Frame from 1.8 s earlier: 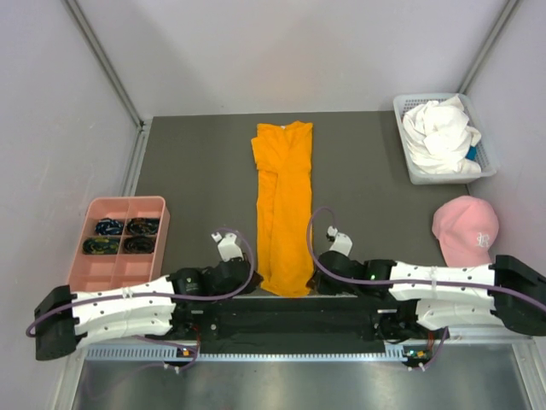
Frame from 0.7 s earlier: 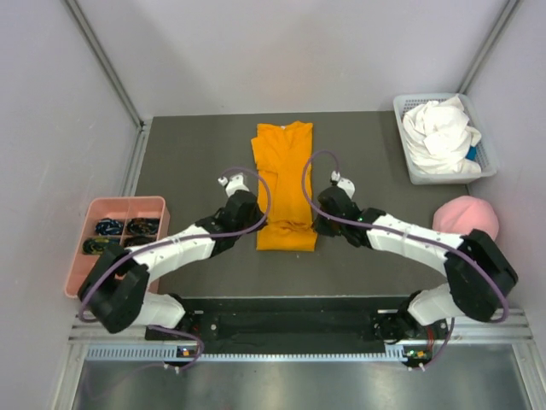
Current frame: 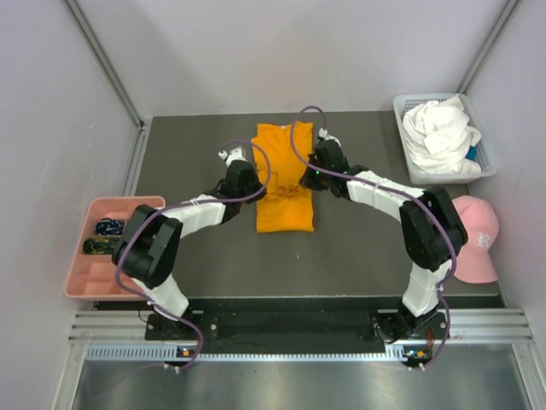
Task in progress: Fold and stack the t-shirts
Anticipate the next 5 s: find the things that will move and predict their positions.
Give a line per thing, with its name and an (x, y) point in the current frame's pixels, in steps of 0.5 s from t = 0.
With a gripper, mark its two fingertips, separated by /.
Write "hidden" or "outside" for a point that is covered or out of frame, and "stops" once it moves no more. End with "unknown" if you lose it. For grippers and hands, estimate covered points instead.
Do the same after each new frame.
robot's left gripper: (265, 189)/(265, 189) (267, 185)/(268, 185) (237, 175)/(258, 165) (251, 181)/(269, 174) (259, 196)/(272, 191) (273, 193)/(284, 188) (279, 185)/(290, 180) (263, 178)/(275, 173) (249, 227)/(262, 222) (249, 232)/(262, 228) (254, 229)/(264, 226)
robot's right gripper: (301, 182)/(301, 182) (301, 184)/(309, 185) (311, 177)/(327, 180) (300, 190)/(314, 191) (301, 200)/(315, 202) (309, 207)/(325, 208) (314, 211)/(330, 212) (315, 221)/(331, 223) (312, 221)/(327, 223) (305, 231)/(320, 232) (300, 225)/(316, 227)

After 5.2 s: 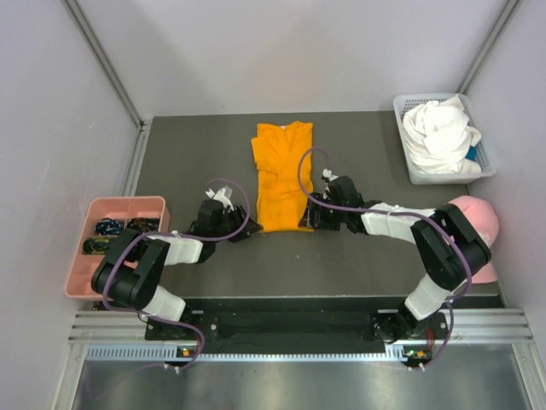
orange t-shirt: (284, 176) (284, 176) (281, 189) (279, 201) (277, 212) (277, 208) (277, 199) (277, 194) (277, 189) stops
robot's left gripper: (255, 230)/(262, 227) (259, 229)/(262, 228) (261, 231)/(261, 231) (255, 246)/(255, 246) (246, 266)/(246, 266) (249, 244)/(249, 244) (256, 202)/(256, 202) (255, 172)/(255, 172) (258, 159)/(258, 159) (239, 158)/(254, 146) (239, 153)/(253, 141)
robot's right gripper: (300, 225)/(315, 226) (306, 226)/(310, 227) (308, 229)/(308, 229) (307, 243)/(307, 243) (304, 269)/(304, 269) (304, 248)/(304, 248) (304, 206)/(304, 206) (301, 175)/(301, 175) (300, 164)/(300, 164) (303, 160)/(319, 165) (314, 168)/(330, 173)

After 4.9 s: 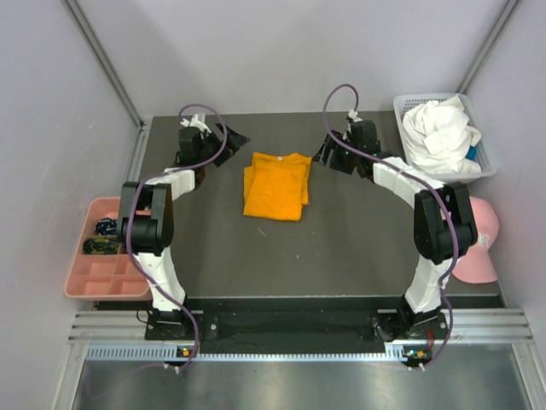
robot's left gripper: (235, 152)/(249, 139) (244, 152)/(257, 141) (246, 158)/(259, 148) (246, 158)/(259, 148) (246, 159)/(258, 148) (247, 160)/(259, 150) (264, 168)/(274, 159) (279, 177)/(288, 168) (278, 158)/(287, 149) (252, 167)/(269, 160) (241, 182)/(261, 175)
robot's right gripper: (313, 161)/(329, 166) (314, 182)/(329, 187) (281, 166)/(289, 169) (273, 163)/(279, 168) (278, 168)/(285, 175) (285, 161)/(296, 167) (296, 177)/(309, 182) (301, 189)/(315, 194) (305, 190)/(319, 194) (302, 190)/(315, 196) (301, 191)/(314, 197)

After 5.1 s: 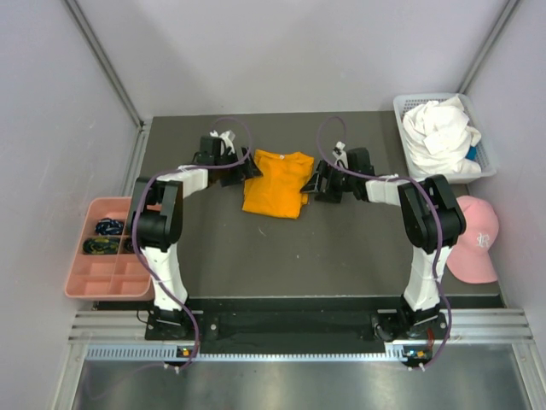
orange t-shirt: (277, 184) (282, 186) (285, 186) (263, 167) (224, 152) (202, 147) (186, 143) (171, 139) (166, 138) stops
robot's left gripper: (242, 182)/(262, 175) (264, 178)/(280, 174) (274, 187)/(274, 187) (249, 158)/(249, 158) (210, 148)/(210, 148) (185, 148)/(185, 148) (172, 142)/(172, 142) (154, 137)/(154, 137) (145, 134)/(152, 135) (131, 130)/(156, 129) (152, 123)/(178, 121)
robot's right gripper: (301, 191)/(314, 198) (301, 192)/(314, 199) (300, 193)/(314, 199) (304, 199)/(317, 206) (303, 199)/(316, 205) (302, 200)/(315, 206) (299, 198)/(312, 205) (294, 196)/(306, 203) (292, 196)/(303, 203) (289, 197)/(300, 204) (288, 204)/(300, 210)

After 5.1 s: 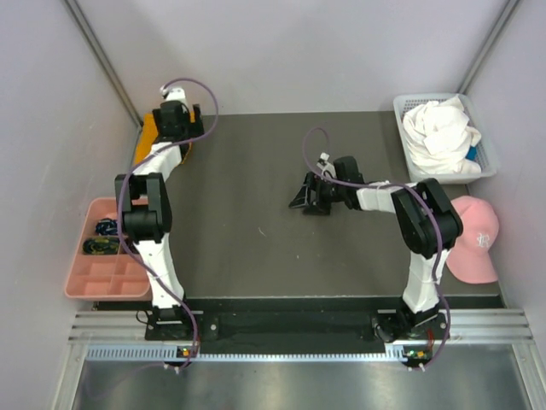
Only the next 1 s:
robot's left gripper: (170, 129)/(196, 126) (224, 147)/(251, 143) (222, 198)/(249, 196)
robot's right gripper: (289, 207)/(302, 212) (306, 203)/(326, 204) (347, 217)/(374, 218)

